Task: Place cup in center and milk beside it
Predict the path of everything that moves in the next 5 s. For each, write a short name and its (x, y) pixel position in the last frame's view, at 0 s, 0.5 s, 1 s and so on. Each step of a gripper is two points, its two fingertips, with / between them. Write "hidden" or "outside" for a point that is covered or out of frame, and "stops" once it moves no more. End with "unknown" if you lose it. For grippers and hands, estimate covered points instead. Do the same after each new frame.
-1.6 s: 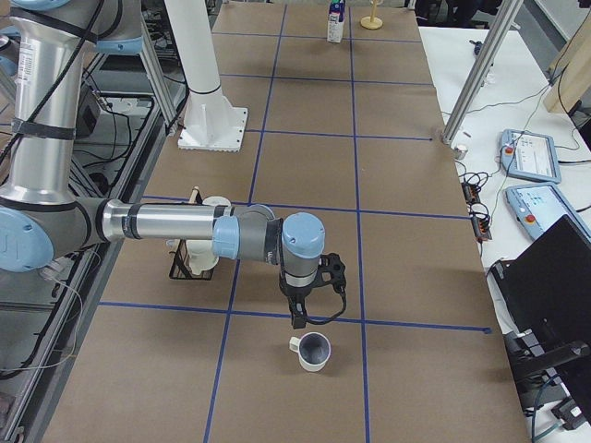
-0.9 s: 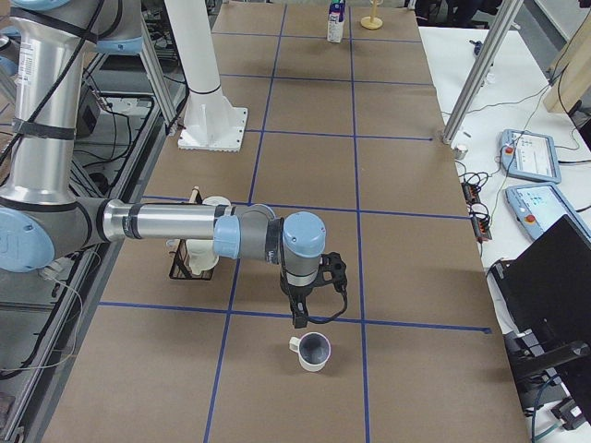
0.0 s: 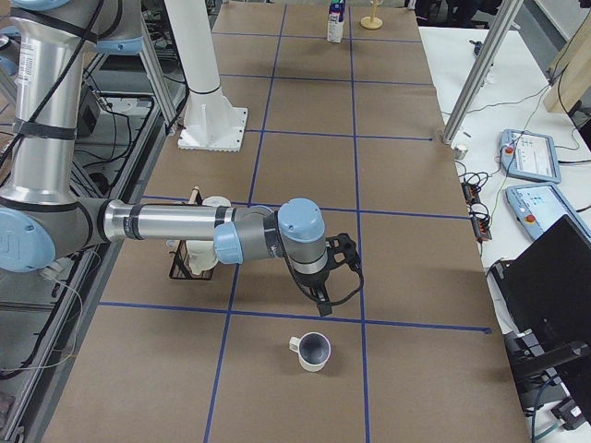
white mug with dark interior: (312, 352) (312, 352) (312, 352) (316, 350) (322, 348) (335, 296) (351, 225) (353, 174) (335, 148) (319, 125) (316, 124)
left gripper: (326, 315)/(324, 307) (325, 326)/(323, 318) (324, 337)/(323, 329) (325, 339)/(324, 333) (328, 339)/(327, 334) (339, 287)/(338, 283) (354, 216)/(353, 212) (355, 163)/(354, 160) (336, 137)/(336, 134) (320, 114)/(320, 112) (317, 113)/(317, 110)

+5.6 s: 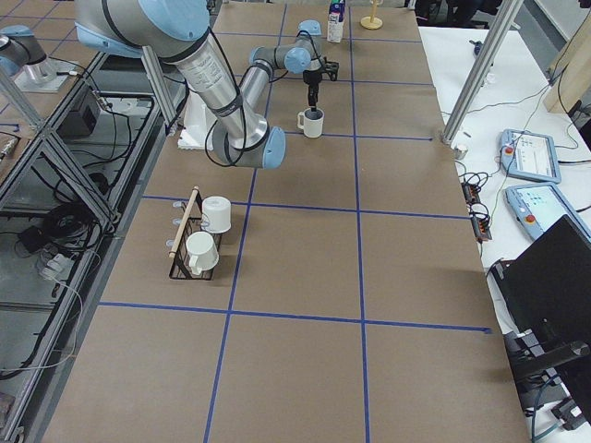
blue and white milk carton: (336, 21) (336, 21) (336, 21) (336, 21) (336, 21) (336, 21) (336, 21) (336, 21) (337, 20) (337, 21) (332, 42)
left gripper: (313, 112)/(313, 109) (335, 152)/(333, 150) (356, 192)/(354, 190) (372, 232)/(368, 230) (350, 264)/(348, 260) (328, 296)/(327, 290) (312, 319)/(312, 312) (312, 320)/(312, 312) (309, 321)/(309, 314) (307, 323)/(307, 315) (302, 325)/(302, 318)

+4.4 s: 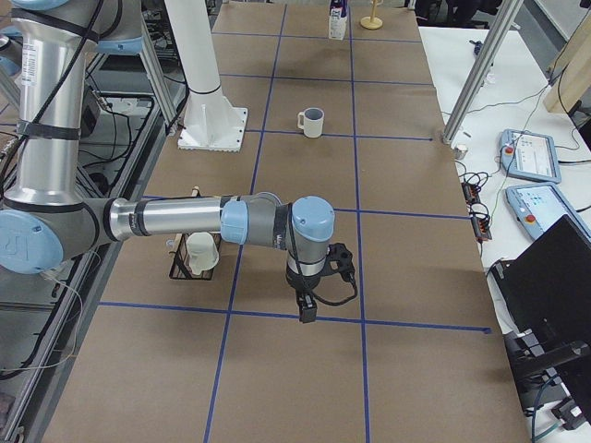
blue and white milk carton: (338, 18) (332, 39) (327, 59) (322, 78) (320, 86) (318, 94) (317, 100) stops
left gripper: (307, 322)/(307, 315) (303, 325)/(303, 317) (298, 328)/(298, 320) (295, 331)/(295, 322) (294, 332)/(294, 324) (294, 333)/(294, 325) (293, 334)/(293, 326) (293, 336)/(293, 328) (293, 344)/(293, 336) (294, 351)/(294, 343) (295, 353)/(295, 344)
right gripper: outside outside outside (322, 58)/(322, 53) (320, 66)/(319, 62) (317, 75)/(317, 70) (320, 74)/(318, 69) (331, 51)/(329, 46) outside outside outside

